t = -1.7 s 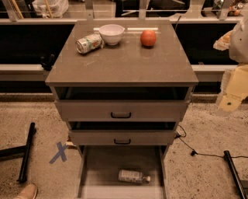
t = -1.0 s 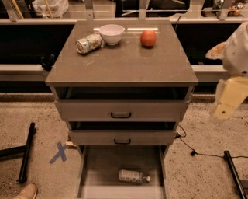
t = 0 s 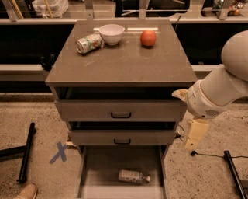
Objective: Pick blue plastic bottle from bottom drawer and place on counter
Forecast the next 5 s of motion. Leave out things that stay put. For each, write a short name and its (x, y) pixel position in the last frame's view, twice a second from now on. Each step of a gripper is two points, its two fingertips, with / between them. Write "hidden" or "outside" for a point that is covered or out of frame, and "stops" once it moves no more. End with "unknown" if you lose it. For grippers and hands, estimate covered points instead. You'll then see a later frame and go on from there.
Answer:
robot gripper: (188, 150)/(172, 94) (183, 157)/(167, 104) (178, 165)/(163, 114) (172, 173)/(160, 125) (167, 181)/(157, 136) (165, 182)/(156, 139) (163, 183)/(155, 143) (162, 184)/(154, 146) (162, 186)/(154, 148) (158, 188)/(150, 152) (153, 189)/(146, 154)

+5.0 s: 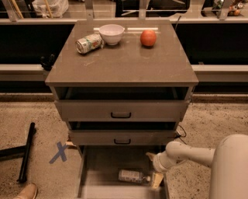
clear plastic bottle with label: (133, 176) (133, 176) (133, 176) (133, 176) (133, 176) (134, 179) (134, 180) (136, 179) (139, 177) (142, 175) (146, 169)
robot gripper: (153, 189)/(146, 154) (148, 190)/(142, 156) (144, 190)/(137, 158) (140, 191)/(133, 160) (138, 192)/(132, 162) (134, 188)/(130, 170) (133, 186)/(130, 173) (135, 186)/(132, 171) (139, 184)/(135, 169) (142, 182)/(139, 167) (147, 177)/(143, 161)

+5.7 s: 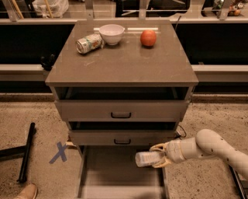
clear plastic bottle with label: (152, 158) (156, 151) (160, 144) (165, 130) (167, 118) (166, 95) (165, 84) (165, 79) (164, 73) (160, 67) (156, 62)
robot gripper: (153, 167)/(150, 150) (157, 160)/(153, 142) (161, 154)/(157, 134) (166, 141)/(161, 119) (169, 129)/(164, 107) (167, 106)/(163, 84) (166, 95)/(162, 72) (165, 90)/(161, 67) (164, 83)/(161, 62) (161, 76)/(159, 55) (155, 71)/(154, 51)

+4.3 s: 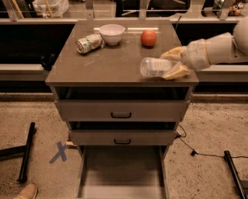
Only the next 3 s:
clear plastic bottle with label: (162, 68) (157, 64) (153, 59) (153, 61) stops
robot gripper: (163, 77)/(160, 57) (157, 72)/(156, 53) (151, 67)/(151, 49) (148, 67)/(150, 50) (151, 73)/(153, 46) (157, 78)/(161, 40) (169, 74)/(176, 33)

